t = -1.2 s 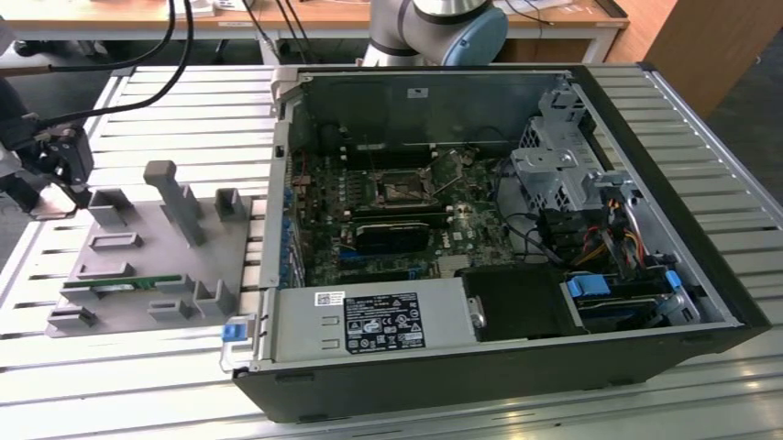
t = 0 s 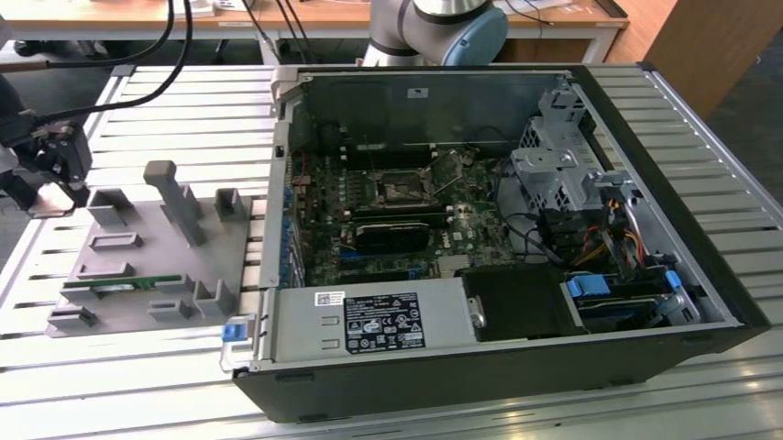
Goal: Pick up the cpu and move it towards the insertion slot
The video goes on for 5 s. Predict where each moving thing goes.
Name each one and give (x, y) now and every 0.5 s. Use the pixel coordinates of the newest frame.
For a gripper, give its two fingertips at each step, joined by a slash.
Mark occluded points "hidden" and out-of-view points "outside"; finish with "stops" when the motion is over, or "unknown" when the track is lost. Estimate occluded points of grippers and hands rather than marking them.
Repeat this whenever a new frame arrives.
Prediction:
square silver CPU chip: (51, 199) (51, 199) (50, 198) (50, 197) (49, 197) (45, 194) (38, 188) (31, 181) (24, 175) (17, 166) (8, 156)
black two-finger gripper: (28, 207)/(82, 202) (27, 206)/(81, 201) (26, 205)/(81, 200) (25, 204)/(80, 199) (24, 203)/(80, 198) (20, 200)/(76, 195) (13, 194)/(70, 189) (5, 188)/(64, 182) (0, 181)/(59, 176) (0, 172)/(51, 167) (0, 162)/(42, 157)

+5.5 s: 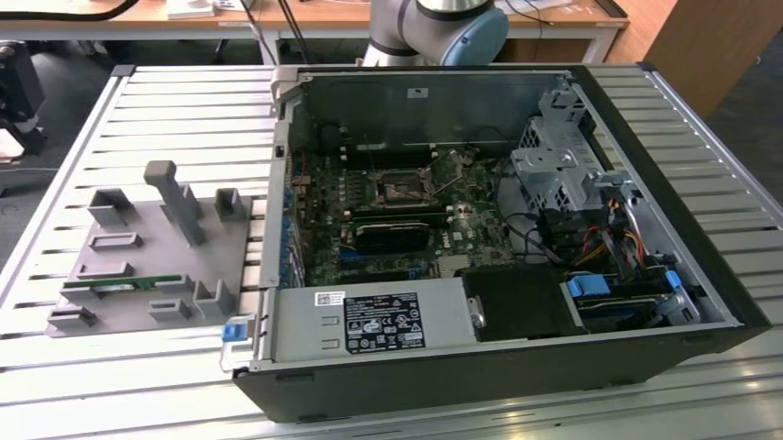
square silver CPU chip: (0, 145) (0, 135) hidden hidden hidden (0, 114) (0, 111) (0, 108) (9, 105) (18, 103) (25, 102)
black two-finger gripper: (0, 152)/(33, 147) (0, 141)/(22, 135) (0, 131)/(12, 124) (0, 121)/(6, 114) (0, 117)/(6, 110) (0, 117)/(13, 109) (0, 115)/(23, 109) (0, 112)/(32, 109) (0, 110)/(43, 107) (0, 108)/(52, 105) (0, 106)/(60, 103)

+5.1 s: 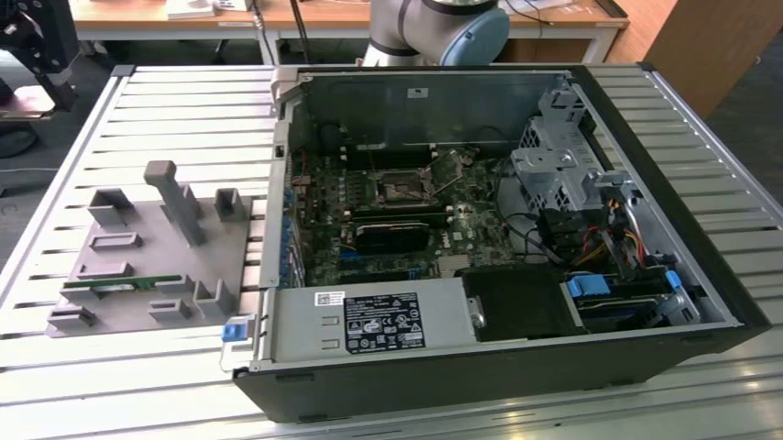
square silver CPU chip: (27, 101) (36, 99) (44, 96) (53, 93) (62, 90) (71, 88) (80, 86) (86, 85) (92, 84) (98, 82) (103, 81)
black two-finger gripper: (0, 105)/(61, 103) (9, 102)/(70, 100) (17, 98)/(78, 98) (26, 95)/(87, 95) (36, 93)/(96, 93) (46, 91)/(105, 91) (55, 89)/(113, 89) (61, 87)/(119, 87) (67, 86)/(124, 86) (73, 85)/(130, 85) (78, 83)/(134, 83)

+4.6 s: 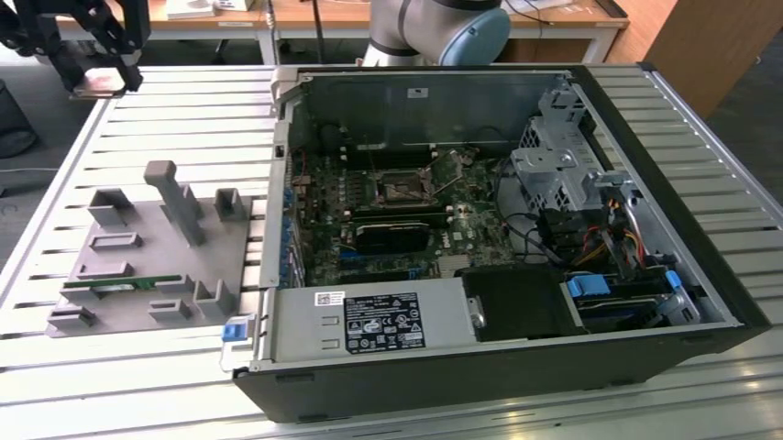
square silver CPU chip: (99, 82) (103, 81) (108, 79) (112, 78) (118, 77) (123, 75) (129, 74) (137, 72) (147, 70) (157, 67) (167, 65)
black two-finger gripper: (75, 84)/(131, 84) (79, 83)/(135, 83) (83, 82)/(140, 82) (88, 80)/(144, 80) (93, 79)/(149, 79) (99, 77)/(154, 78) (104, 75)/(159, 76) (112, 73)/(167, 74) (122, 71)/(177, 72) (132, 68)/(186, 69) (142, 66)/(196, 66)

